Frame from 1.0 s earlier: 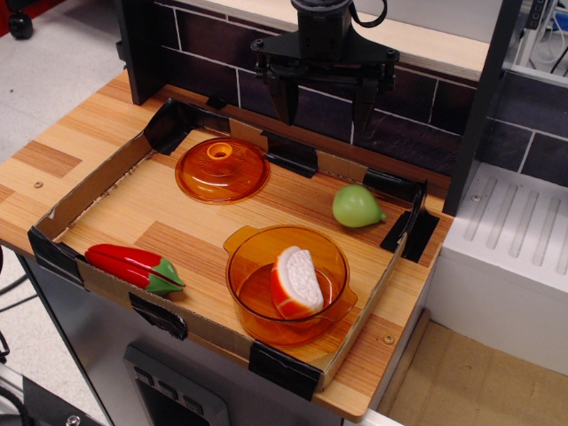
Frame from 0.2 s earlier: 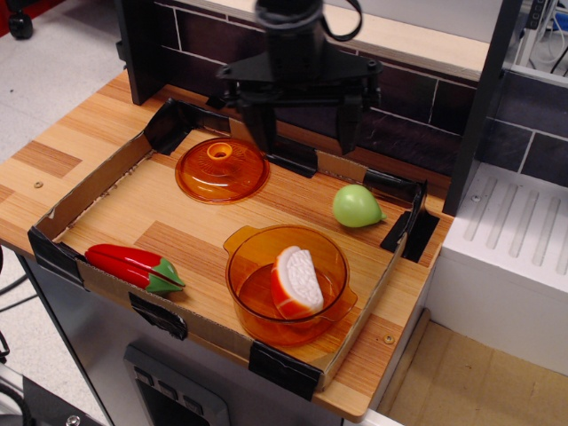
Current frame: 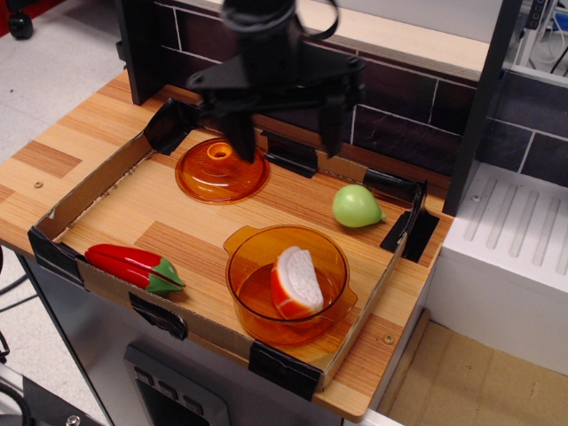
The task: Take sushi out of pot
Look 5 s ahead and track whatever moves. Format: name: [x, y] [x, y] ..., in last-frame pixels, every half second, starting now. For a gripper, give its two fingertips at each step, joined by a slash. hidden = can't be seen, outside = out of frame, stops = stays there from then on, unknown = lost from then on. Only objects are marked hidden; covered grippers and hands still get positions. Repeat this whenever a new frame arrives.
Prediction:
salmon sushi piece: [296, 283] [296, 283] [296, 283] [296, 284] [296, 284] [290, 286] [297, 266] [241, 203] [186, 140] [149, 163] [135, 192]
black robot gripper: [248, 161]/[331, 156] [244, 223]/[329, 204] [257, 267]/[336, 242] [253, 284]/[331, 259] [250, 301]/[326, 276] [258, 308]/[317, 289] [264, 283]/[322, 263] [210, 221]/[267, 202] [155, 158]/[211, 142] [119, 178]/[173, 166] [106, 205]/[158, 194]

